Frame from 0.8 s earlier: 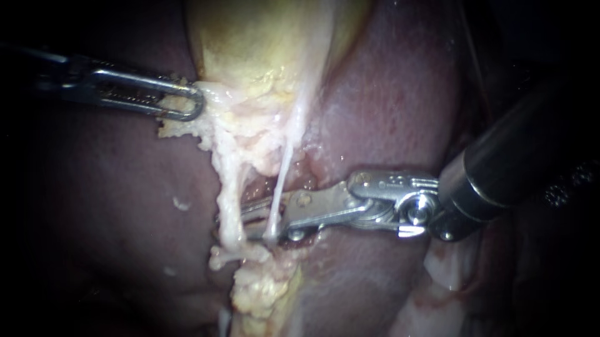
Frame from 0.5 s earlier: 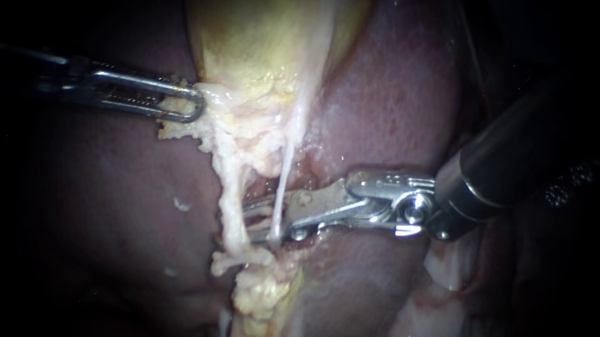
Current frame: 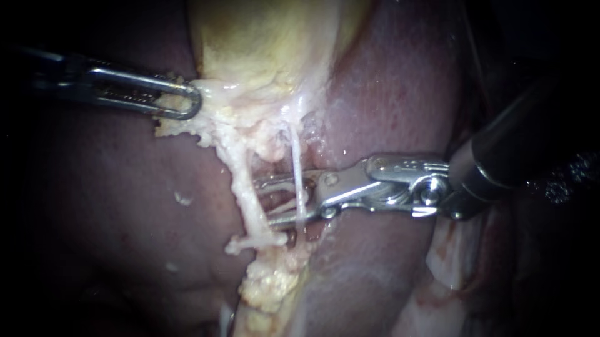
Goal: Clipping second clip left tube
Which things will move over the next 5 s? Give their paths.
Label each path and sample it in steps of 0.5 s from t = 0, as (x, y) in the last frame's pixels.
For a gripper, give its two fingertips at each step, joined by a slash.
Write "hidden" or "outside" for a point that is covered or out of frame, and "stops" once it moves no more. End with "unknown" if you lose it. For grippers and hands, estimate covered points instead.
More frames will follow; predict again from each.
white surgical clip: (284, 199) (343, 182) (364, 196) (332, 207) (312, 205) (283, 207) (252, 215) (246, 231) (240, 242) (242, 259) (239, 262)
thick white tube: (246, 192) (241, 187) (239, 185) (237, 185) (237, 185) (236, 184) (229, 187) (225, 192) (226, 195) (228, 200) (228, 204)
right gripper: (249, 184)/(259, 227) (310, 164)/(307, 207) (328, 177)/(331, 228) (296, 187)/(303, 243) (281, 187)/(283, 236) (257, 189)/(251, 237) (227, 197)/(219, 245) (220, 214)/(213, 263) (205, 225)/(208, 277) (205, 240)/(213, 293) (202, 252)/(207, 288)

